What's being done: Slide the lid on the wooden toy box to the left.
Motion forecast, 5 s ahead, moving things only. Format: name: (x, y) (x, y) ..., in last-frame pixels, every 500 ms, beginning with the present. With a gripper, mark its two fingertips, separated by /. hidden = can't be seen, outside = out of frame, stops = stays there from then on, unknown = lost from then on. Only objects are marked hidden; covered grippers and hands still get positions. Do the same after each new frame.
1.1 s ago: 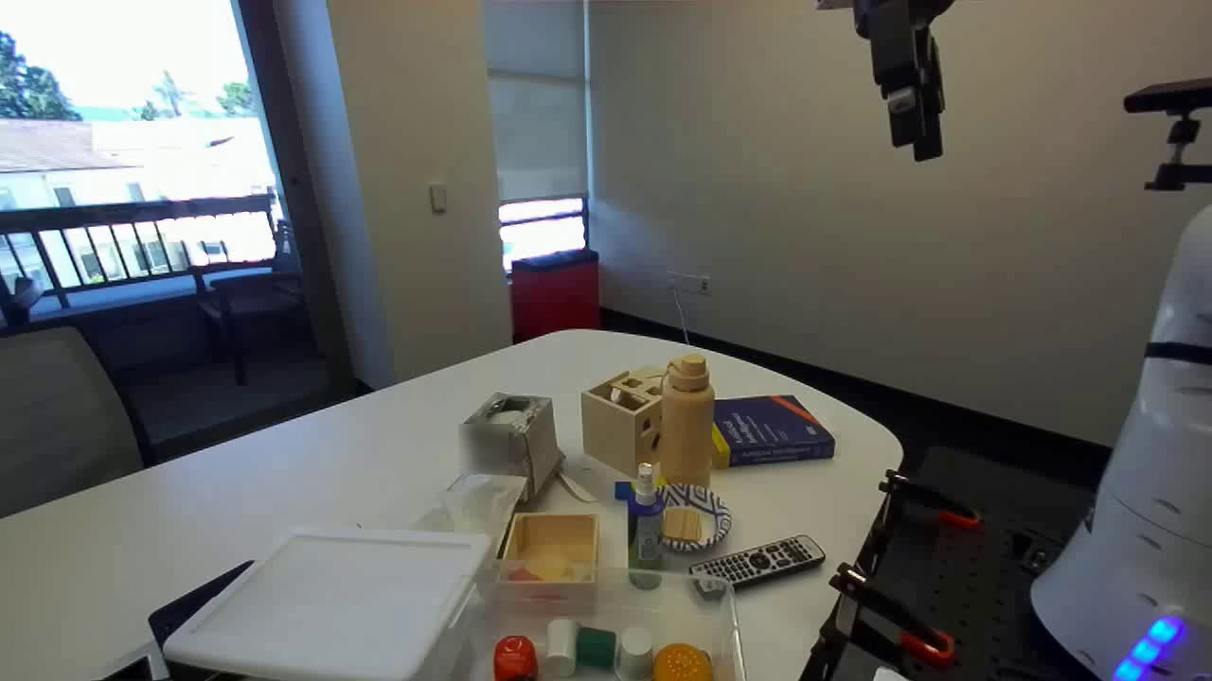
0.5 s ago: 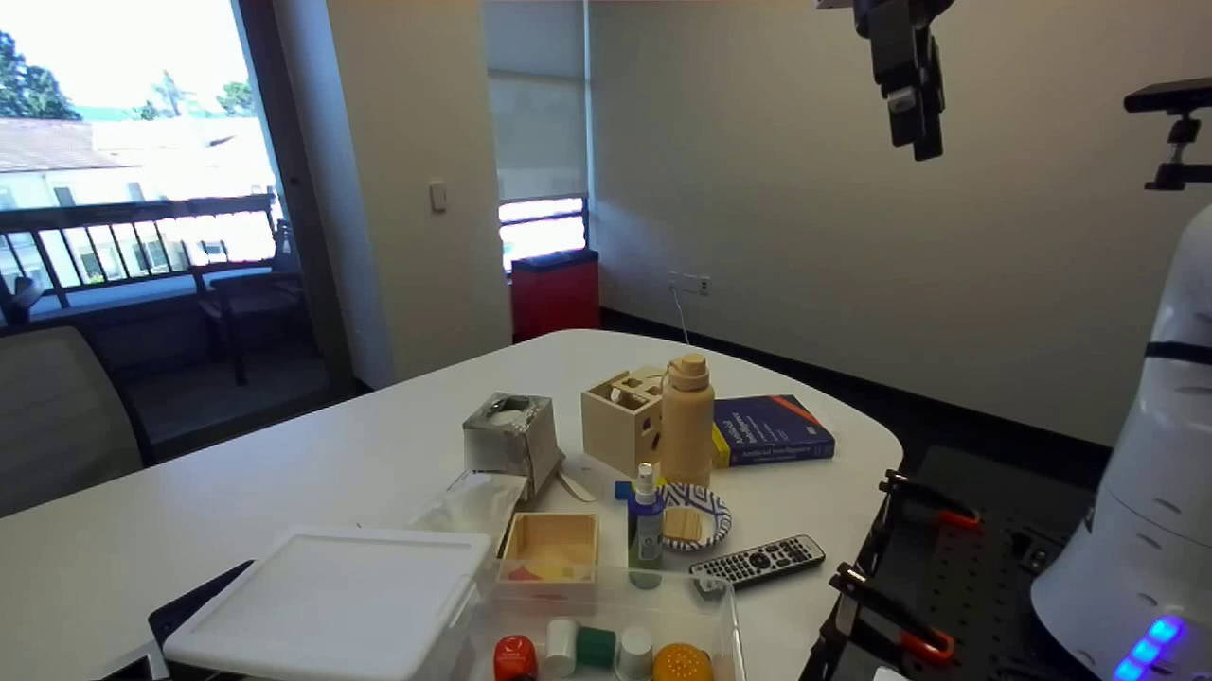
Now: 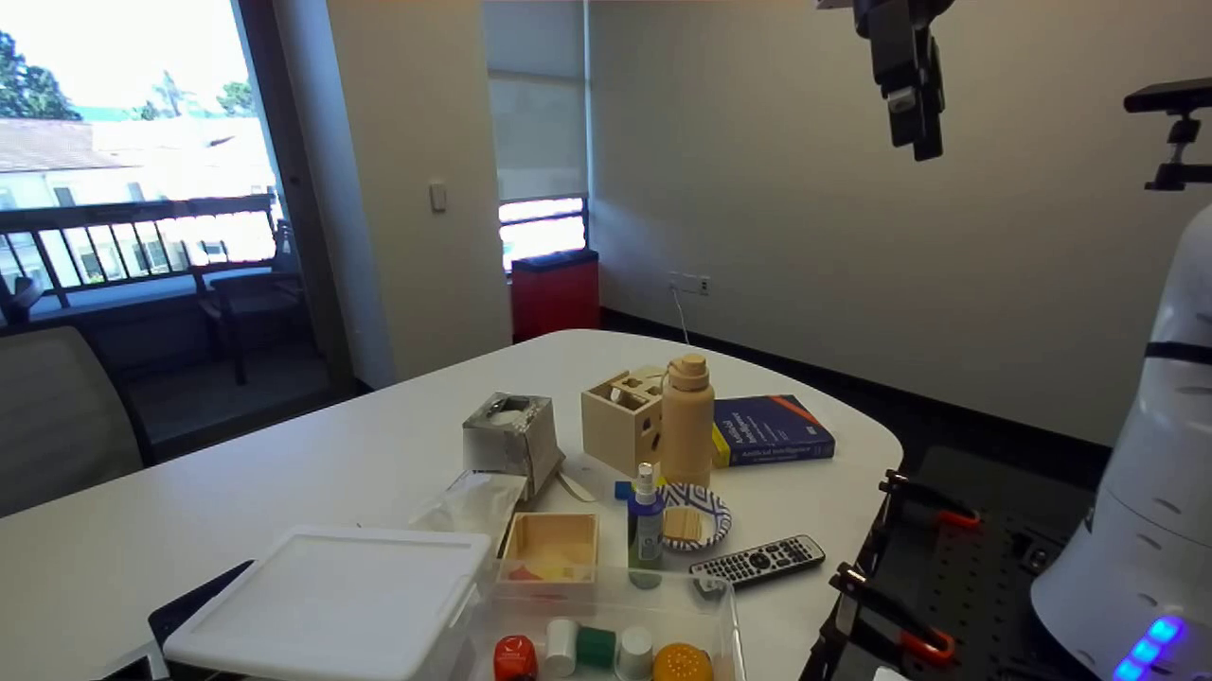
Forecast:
gripper: (921, 161)/(904, 145) (817, 171)/(778, 157) (648, 209)/(589, 192) (634, 217)/(581, 202) (649, 256)/(603, 244) (670, 292)/(630, 279) (690, 329)/(652, 318) (704, 349)/(667, 339) (710, 370)/(675, 357) (713, 384)/(679, 371) (704, 393)/(670, 379)

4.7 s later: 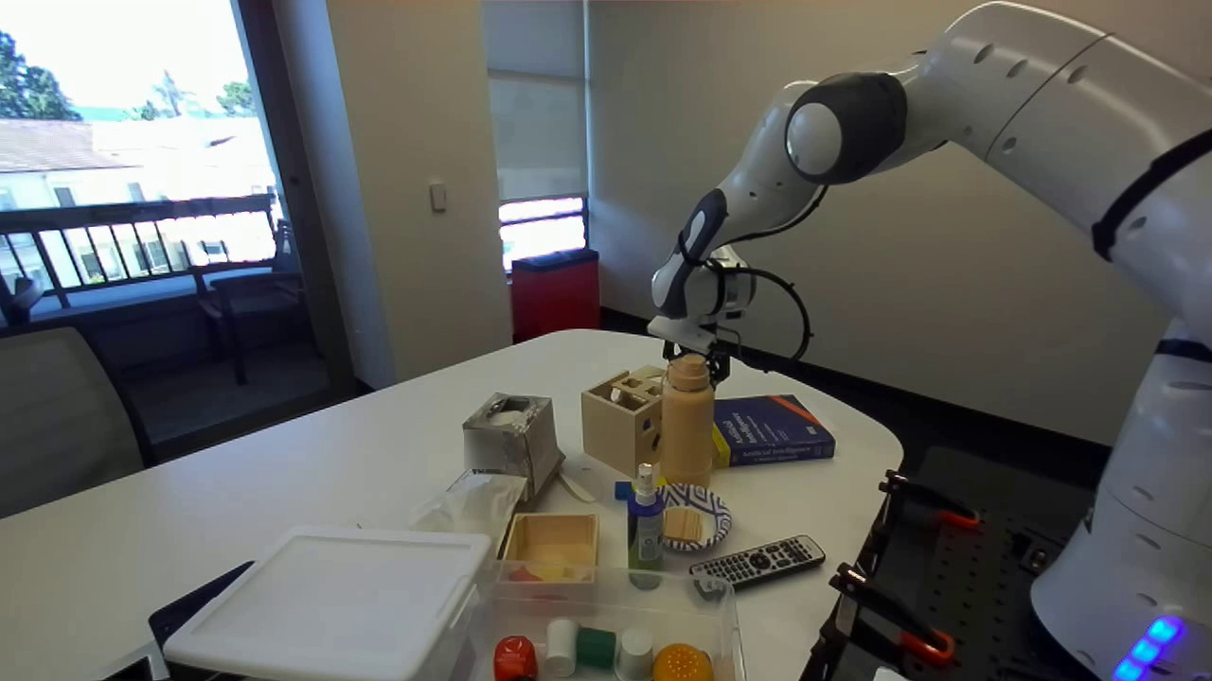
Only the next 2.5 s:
gripper: (711, 391)/(677, 377) (699, 394)/(665, 381) (689, 401)/(655, 387) (679, 403)/(645, 388) (673, 377)/(640, 360) (646, 301)/(611, 283)

